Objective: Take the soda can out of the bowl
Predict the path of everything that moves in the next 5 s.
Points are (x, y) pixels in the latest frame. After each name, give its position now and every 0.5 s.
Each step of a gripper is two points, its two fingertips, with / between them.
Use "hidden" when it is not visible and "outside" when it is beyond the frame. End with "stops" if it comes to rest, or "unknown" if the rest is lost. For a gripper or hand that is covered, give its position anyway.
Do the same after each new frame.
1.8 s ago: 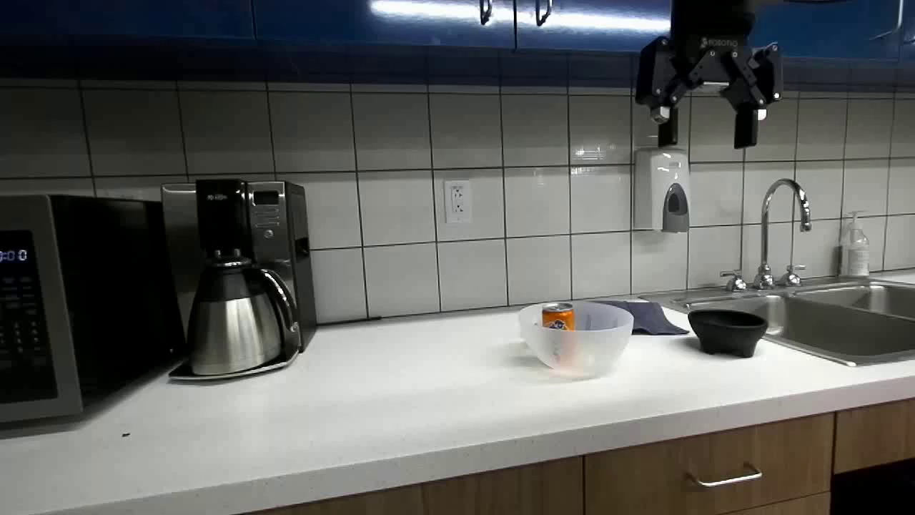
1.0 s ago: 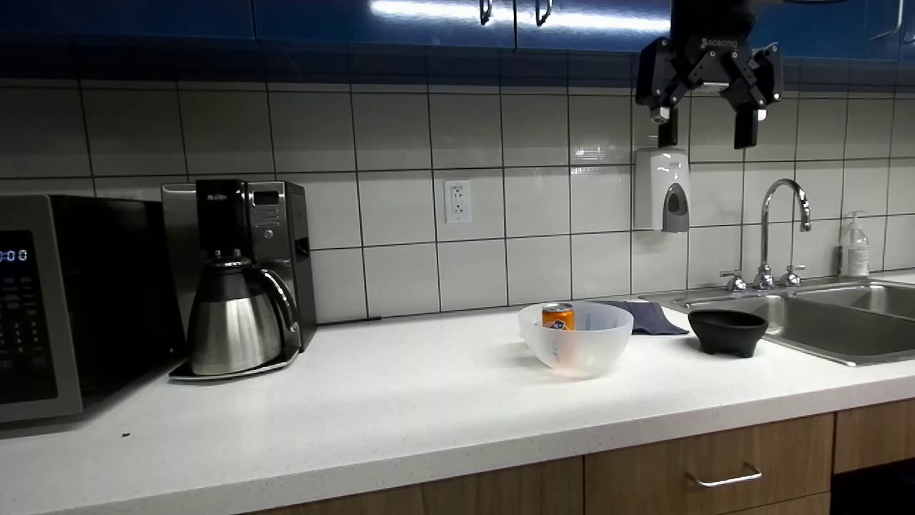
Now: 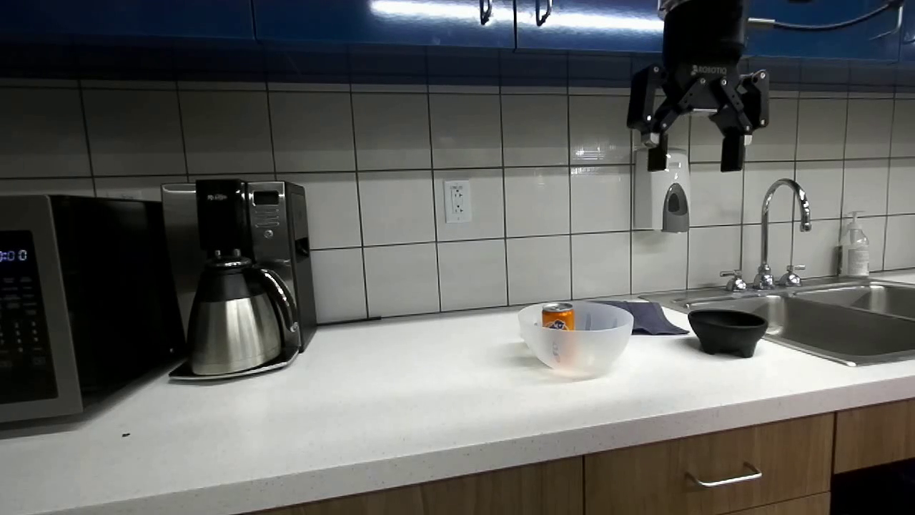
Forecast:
gripper: (727, 171)/(662, 171) (712, 205)/(652, 207) (701, 248)/(645, 250) (675, 280)/(623, 282) (640, 300)/(592, 303) (620, 298)/(575, 301) (605, 304)/(562, 306) (594, 317)/(552, 321) (587, 327)/(546, 330) (583, 334)/(546, 337) (577, 337)/(550, 340)

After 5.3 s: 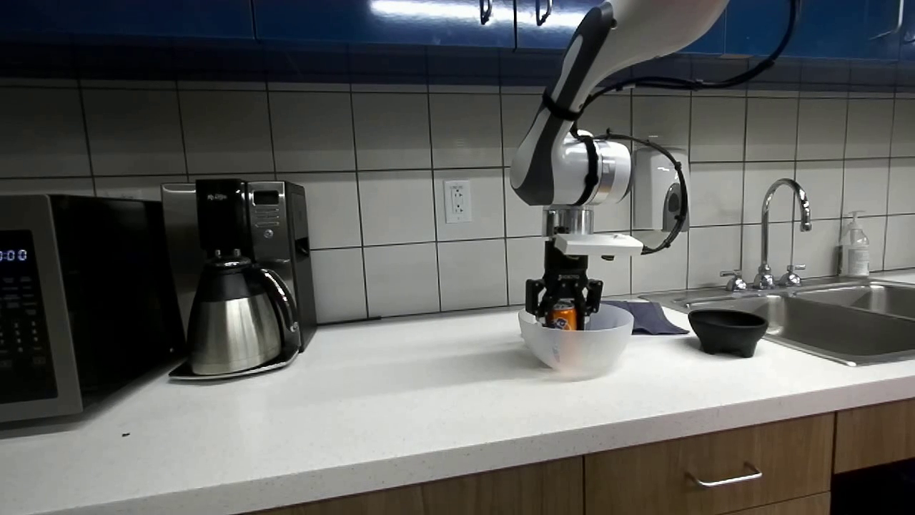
orange soda can: (562, 330) (559, 317) (552, 291) (535, 268) (510, 258) (497, 268) (497, 286) (504, 310) (510, 327) (518, 337) (527, 350)
gripper: (577, 336)/(550, 339) (574, 324)/(547, 327) (568, 295)/(541, 298) (553, 269)/(526, 270) (524, 260)/(495, 260) (510, 268)/(479, 268) (514, 289)/(481, 291) (524, 314)/(490, 317) (530, 332)/(495, 334) (538, 342)/(504, 343) (546, 353)/(512, 354)

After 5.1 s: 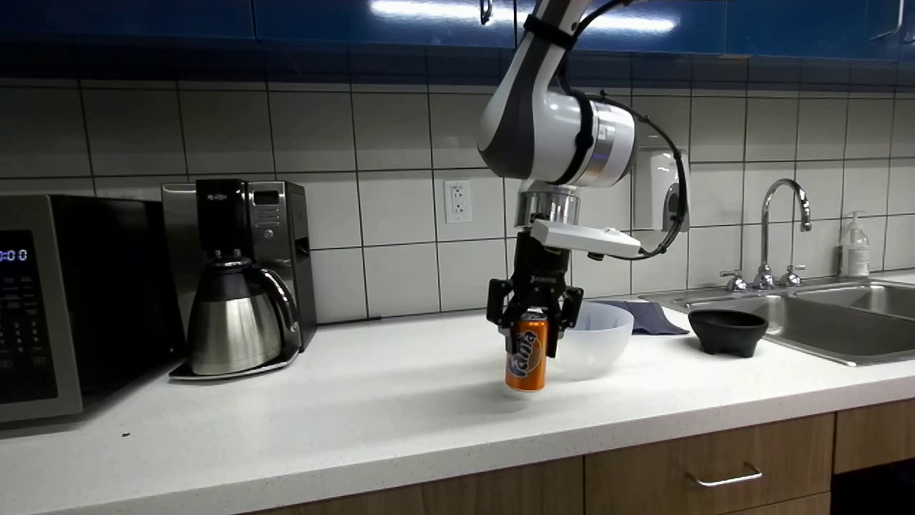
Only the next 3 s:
orange soda can: (528, 352) (528, 363) (529, 375) stops
gripper: (547, 355)/(513, 356) (548, 365)/(514, 367) (550, 376)/(515, 378) (558, 370)/(507, 373) (548, 351)/(499, 353) (538, 310)/(489, 309) (526, 255)/(476, 251)

